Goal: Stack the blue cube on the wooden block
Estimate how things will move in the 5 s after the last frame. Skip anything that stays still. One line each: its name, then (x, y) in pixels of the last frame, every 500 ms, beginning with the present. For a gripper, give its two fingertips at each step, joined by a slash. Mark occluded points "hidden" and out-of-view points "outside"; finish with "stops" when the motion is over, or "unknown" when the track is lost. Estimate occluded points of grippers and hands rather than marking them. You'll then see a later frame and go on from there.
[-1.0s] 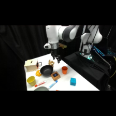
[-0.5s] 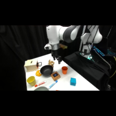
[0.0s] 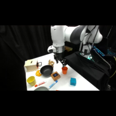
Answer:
blue cube: (73, 82) (73, 82) (73, 82) (73, 82) (73, 82) (73, 82) (73, 82) (73, 82) (73, 82) (73, 82) (71, 80)
gripper: (57, 63)/(63, 67) (62, 68)/(70, 72) (65, 71)/(74, 73) (69, 74)/(79, 75) (71, 77)/(80, 78) (71, 79)/(80, 81) (70, 80)/(79, 82) (69, 80)/(78, 82) (69, 81)/(75, 82) (70, 81)/(74, 83) (70, 79)/(74, 81)

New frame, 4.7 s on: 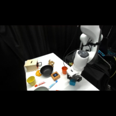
blue cube: (73, 82) (70, 79) (67, 75) (62, 71) (58, 69) (56, 70) (55, 72) (55, 73) stops
gripper: (70, 81)/(75, 82) (69, 78)/(74, 80) (65, 74)/(70, 76) (61, 70)/(64, 73) (57, 68)/(60, 70) (56, 68)/(58, 71) (55, 70)/(57, 72) (55, 72)/(57, 74) (55, 72)/(57, 75) (54, 71)/(57, 75) (54, 70)/(58, 75)

